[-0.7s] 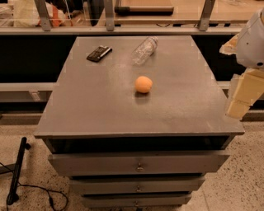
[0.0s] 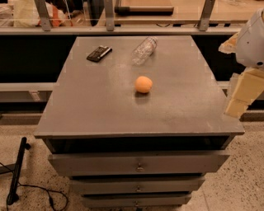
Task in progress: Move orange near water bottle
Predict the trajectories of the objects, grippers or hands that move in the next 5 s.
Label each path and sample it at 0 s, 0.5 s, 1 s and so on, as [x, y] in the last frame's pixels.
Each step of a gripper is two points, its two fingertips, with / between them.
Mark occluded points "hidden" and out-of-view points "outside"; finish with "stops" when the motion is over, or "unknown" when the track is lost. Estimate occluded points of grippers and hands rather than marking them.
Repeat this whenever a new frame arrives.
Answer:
robot gripper: [230, 118]/[225, 108] [212, 112]/[208, 102] [193, 106]/[191, 97] [179, 102]/[179, 93] [178, 102]/[178, 94] [171, 100]/[171, 92] [163, 99]/[164, 91] [155, 99]/[156, 89] [146, 98]/[148, 88] [142, 100]/[145, 85] [141, 95]/[144, 82]

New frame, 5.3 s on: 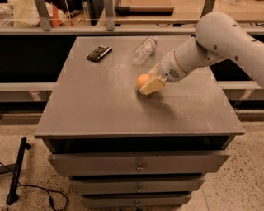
orange: [145, 82] [154, 73] [166, 60] [171, 50] [167, 45] [161, 48] [157, 53] [154, 56] stops
robot gripper: [142, 91]/[144, 81] [151, 83]/[153, 73] [162, 70]/[164, 60] [166, 60]/[168, 50] [163, 54]/[164, 45] [157, 57]/[159, 48] [153, 61]/[155, 52] [150, 64]/[152, 55] [149, 64]/[151, 55] [148, 65]/[151, 53] [146, 68]/[150, 51]

